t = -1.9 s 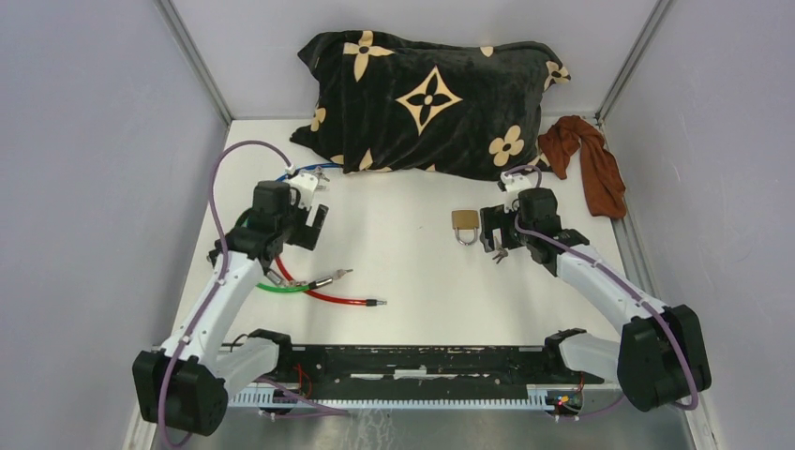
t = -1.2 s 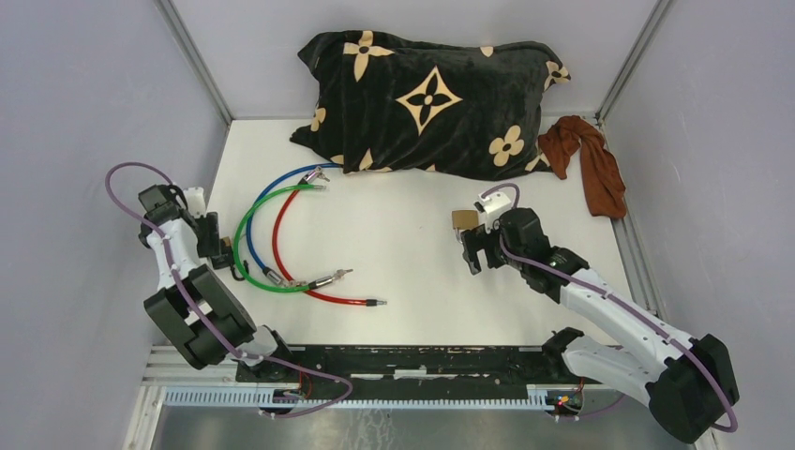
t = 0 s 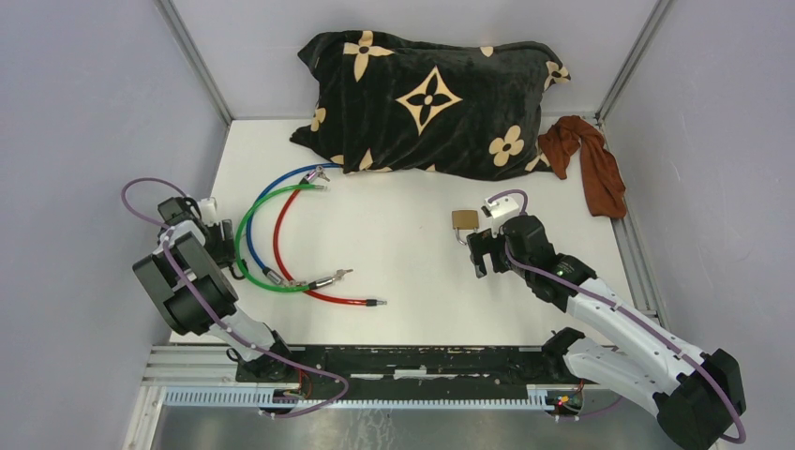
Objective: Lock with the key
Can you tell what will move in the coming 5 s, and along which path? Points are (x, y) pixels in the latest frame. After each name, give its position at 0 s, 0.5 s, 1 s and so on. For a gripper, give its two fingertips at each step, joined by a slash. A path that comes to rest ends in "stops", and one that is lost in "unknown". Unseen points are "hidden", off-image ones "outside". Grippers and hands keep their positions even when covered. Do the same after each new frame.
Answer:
black padlock: (230, 260) (230, 260) (230, 260) (256, 238) (309, 228) (353, 255) (356, 262) (350, 265) (352, 266) (356, 265) hidden
green cable lock: (288, 240) (288, 240) (288, 240) (310, 233) (347, 232) (374, 241) (375, 246) stops
robot's left gripper: (207, 264)/(233, 259) (205, 264)/(233, 256) (213, 262)/(233, 254) (216, 246)/(237, 243) (319, 187)/(334, 203) (359, 240)/(366, 262) (363, 243)/(366, 266) (354, 247)/(357, 271) (362, 246)/(365, 270) (365, 245)/(368, 269) (361, 234)/(367, 272)
robot's right gripper: (472, 256)/(505, 242) (474, 257)/(506, 243) (474, 257)/(507, 242) (472, 257)/(503, 242) (444, 243)/(470, 222) (419, 243)/(439, 227) (375, 260)/(388, 254) (363, 262)/(371, 260) stops

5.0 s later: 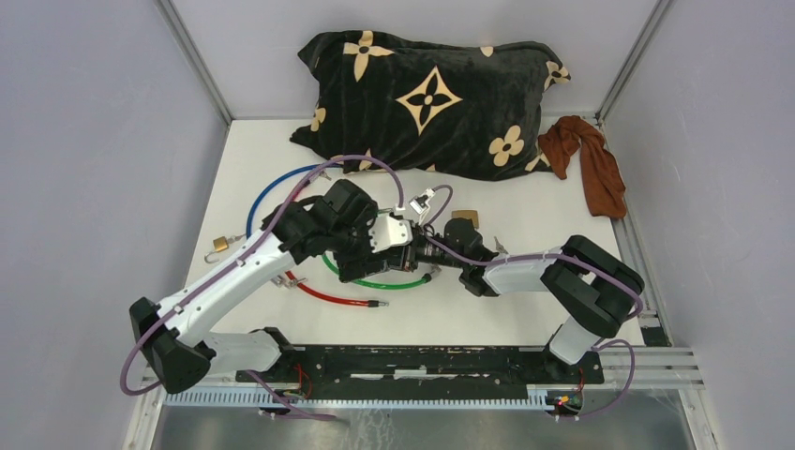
black padlock: hidden (368, 255) (368, 255) (362, 258) (359, 260) (358, 257) (357, 251) (360, 267) (364, 274) (366, 277) (375, 281)
black-headed key: hidden hidden hidden (380, 251) (380, 250) (380, 247) (379, 241) (384, 261) (390, 270) hidden hidden
green cable lock: (376, 249) (378, 246) (379, 249) (377, 250) (373, 253) (362, 253) (348, 251) (341, 254) (349, 262) (362, 262) (392, 256)
robot's left gripper: (358, 233)/(365, 271) (335, 265)/(345, 298) (355, 253)/(362, 273) (354, 266)/(354, 266) (348, 268)/(348, 268) (345, 264)/(345, 264) (347, 257)/(347, 257) (349, 274)/(349, 274) (353, 277)/(353, 277) (354, 265)/(357, 284) (352, 259)/(358, 293)
robot's right gripper: (367, 259)/(370, 260) (372, 255)/(375, 256) (372, 253)/(375, 255) (375, 266)/(382, 256) (376, 298)/(379, 272) (379, 281)/(379, 280) (372, 278)/(376, 265) (383, 283)/(390, 244) (370, 281)/(370, 265) (373, 283)/(374, 273) (384, 280)/(388, 272)

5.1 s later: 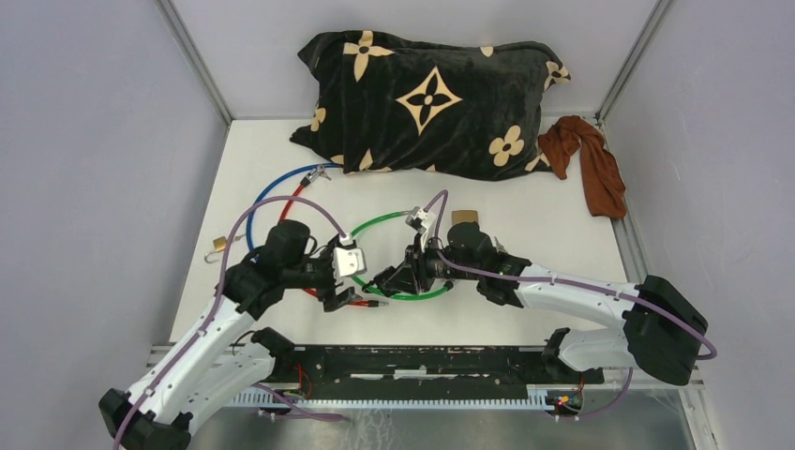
black padlock: (378, 282) (389, 281) (399, 274) (403, 272) (403, 271) (404, 270) (398, 268) (393, 266) (385, 264) (372, 261) (365, 258)
robot's left gripper: (356, 264)/(362, 297) (378, 265)/(380, 296) (393, 253)/(394, 292) (398, 256)/(399, 288) (400, 264)/(400, 287) (396, 259)/(399, 281) (389, 265)/(395, 286) (388, 261)/(396, 282) (386, 259)/(393, 281) (365, 262)/(367, 286) (367, 249)/(367, 272)
robot's right gripper: (385, 282)/(390, 275) (395, 276)/(400, 275) (399, 269)/(404, 271) (396, 271)/(401, 274) (395, 271)/(400, 274) (387, 271)/(402, 261) (409, 299)/(418, 268) (408, 296)/(412, 276) (401, 277)/(402, 273) (397, 292)/(404, 257) (367, 266)/(380, 248)

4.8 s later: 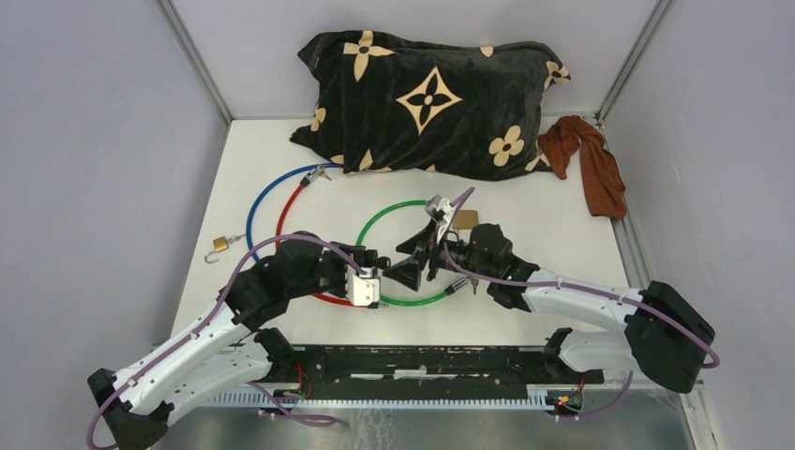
black padlock: (364, 259) (365, 257) (370, 257) (389, 260) (395, 266) (394, 281) (374, 316) (359, 342) (359, 342) (365, 343) (381, 298)
black-headed key: (384, 262) hidden hidden hidden hidden hidden hidden (350, 327) hidden hidden (384, 231)
robot's left gripper: (365, 250)/(366, 274) (368, 249)/(368, 273) (367, 238)/(370, 277) (373, 250)/(377, 277) (380, 264)/(380, 269) (387, 280)/(387, 280) (390, 284)/(390, 284) (374, 285)/(374, 285) (301, 216)/(324, 225) (299, 217)/(322, 226) (312, 221)/(331, 231)
robot's right gripper: (383, 271)/(395, 249) (357, 262)/(366, 253) (362, 262)/(366, 257) (398, 274)/(399, 263) (399, 280)/(400, 269) (407, 290)/(407, 270) (409, 309)/(410, 271) (399, 305)/(407, 274) (343, 340)/(360, 308) (352, 344)/(366, 320) (370, 316)/(375, 307)

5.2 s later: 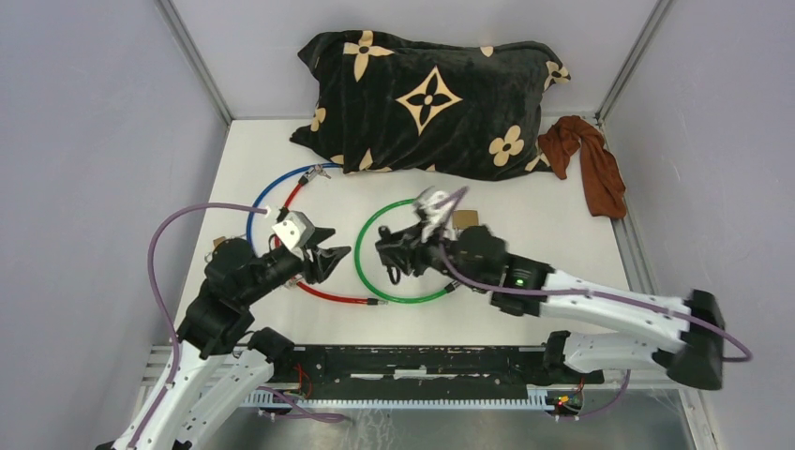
black padlock: (390, 257) (403, 221) (406, 209) (397, 223) (389, 252) (388, 257) (397, 259) (406, 258) (406, 257) (406, 253) (405, 249)
black-headed key: (384, 231) (412, 195) (423, 189) (418, 211) (413, 245) hidden hidden hidden hidden hidden hidden
robot's left gripper: (337, 231)/(351, 246) (395, 214)/(405, 252) (406, 206)/(410, 218) (391, 231)/(391, 231) (378, 259)/(378, 259) (375, 268)/(375, 268) (378, 252)/(385, 280) (392, 262)/(392, 262) (394, 267)/(394, 267) (394, 260)/(394, 260) (396, 257)/(396, 257)
robot's right gripper: (380, 246)/(387, 238) (407, 196)/(417, 189) (408, 190)/(418, 184) (413, 214)/(444, 181) (397, 273)/(402, 234) (387, 264)/(387, 257) (405, 258)/(406, 247) (410, 259)/(408, 248) (408, 261)/(406, 249) (404, 259)/(402, 246) (399, 251)/(399, 239)

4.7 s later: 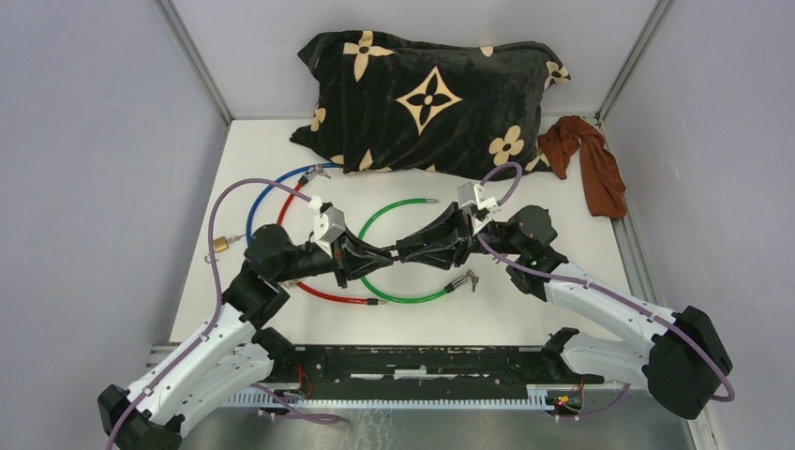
black-headed key: hidden hidden hidden hidden hidden (419, 246) (422, 254) (469, 209) (490, 230) (485, 241) (478, 244)
robot's left gripper: (395, 259)/(395, 259) (397, 257)/(397, 257) (400, 258)/(400, 258) (399, 257)/(399, 257) (390, 251)/(390, 251) (388, 258)/(388, 258) (388, 261)/(388, 261) (382, 257)/(382, 257) (375, 252)/(375, 252) (412, 229)/(412, 229) (421, 236)/(425, 256)
robot's right gripper: (402, 255)/(401, 243) (397, 252)/(396, 239) (393, 253)/(392, 241) (393, 253)/(392, 241) (405, 280)/(404, 239) (415, 250)/(416, 232) (421, 251)/(421, 251) (475, 210)/(475, 210) (494, 233)/(494, 233) (487, 246)/(487, 246) (479, 252)/(479, 252)

